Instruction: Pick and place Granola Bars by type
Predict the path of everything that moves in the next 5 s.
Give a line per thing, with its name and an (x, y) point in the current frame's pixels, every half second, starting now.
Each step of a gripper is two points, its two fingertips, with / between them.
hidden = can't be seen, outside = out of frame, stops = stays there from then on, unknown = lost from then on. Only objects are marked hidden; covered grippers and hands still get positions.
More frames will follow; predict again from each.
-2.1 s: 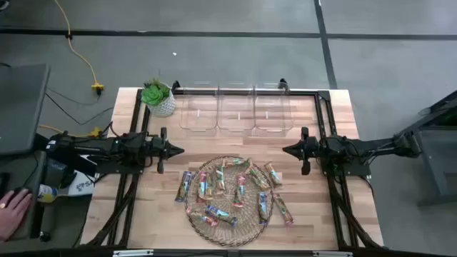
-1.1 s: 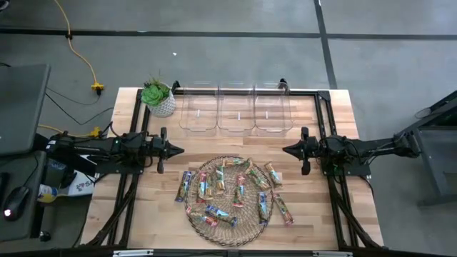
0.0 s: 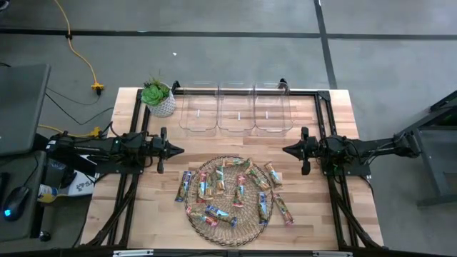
robot's right gripper: (282, 150)/(282, 150) (282, 150)/(282, 150) (282, 150)/(282, 150) (282, 150)/(282, 150) (283, 151)/(283, 151) (292, 138)/(292, 137) (293, 123)/(294, 123) (287, 130)/(288, 130) (305, 169)/(305, 168) (314, 204)/(314, 204) (301, 222)/(302, 222)

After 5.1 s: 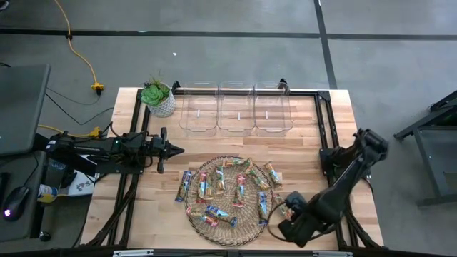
red granola bar: (283, 209) hidden hidden hidden hidden (283, 209) (283, 209) hidden hidden (256, 188) (256, 163)
robot's right gripper: (297, 220)/(297, 220) (283, 209)/(285, 207) (278, 210)/(287, 204) (279, 212)/(288, 206) (279, 213)/(288, 207) (281, 212)/(288, 208) (284, 210)/(287, 208) (284, 207)/(285, 206) (266, 196)/(267, 195) (249, 188)/(249, 186) (249, 170)/(249, 168)

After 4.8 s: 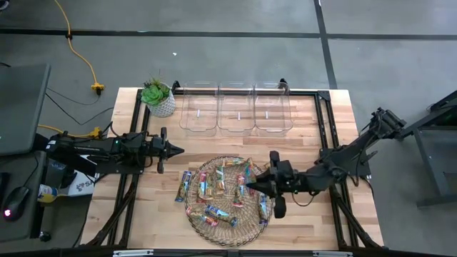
red granola bar: (249, 181) (266, 136) (295, 76) (291, 80) (286, 84) (282, 93) (277, 108) (276, 115) stops
robot's right gripper: (246, 183)/(246, 181) (261, 134)/(262, 131) (288, 74)/(291, 73) (296, 48)/(300, 47) (279, 64)/(282, 63) (273, 88)/(275, 87) (273, 113)/(275, 112) (279, 118)/(281, 117) (276, 111)/(281, 109) (274, 94)/(277, 93) (269, 112)/(271, 110)

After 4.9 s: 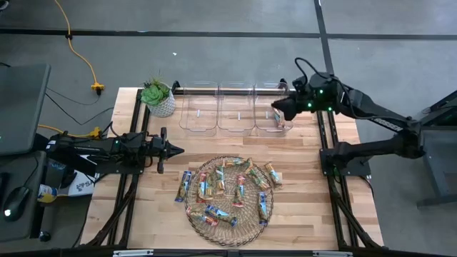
robot's right gripper: (270, 106)/(272, 105) (264, 141)/(265, 139) (267, 164)/(269, 163) (277, 167)/(279, 165) (271, 171)/(278, 166) (269, 174)/(276, 169) (268, 171)/(275, 167) (266, 169)/(274, 164) (269, 175)/(276, 171) stops

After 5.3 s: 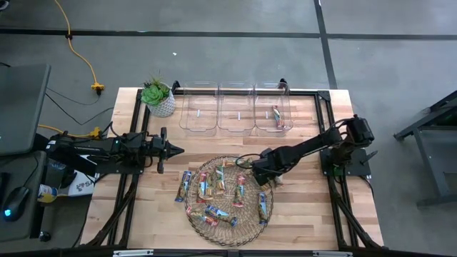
yellow granola bar: (274, 174) (271, 171) (253, 168) (231, 163) (234, 119) (234, 80) (233, 88) (237, 103) (242, 110) (243, 114) (243, 115)
robot's right gripper: (272, 174)/(274, 173) (267, 168)/(268, 167) (245, 166)/(246, 165) (225, 161)/(226, 159) (224, 119)/(225, 117) (230, 69)/(231, 68) (232, 89)/(234, 88) (236, 101)/(238, 101) (244, 110)/(245, 110) (242, 111)/(244, 110) (241, 113)/(243, 112)

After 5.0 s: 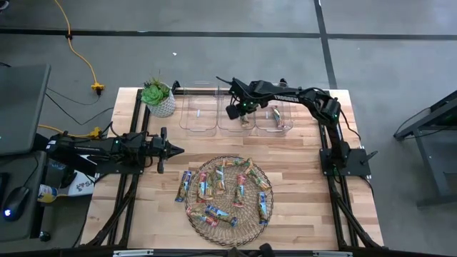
robot's right gripper: (241, 113)/(243, 112) (230, 105)/(232, 103) (225, 123)/(226, 120) (234, 155)/(234, 148) (240, 167)/(240, 157) (236, 168)/(236, 158) (234, 168)/(234, 158) (234, 167)/(234, 158) (232, 168)/(233, 159) stops

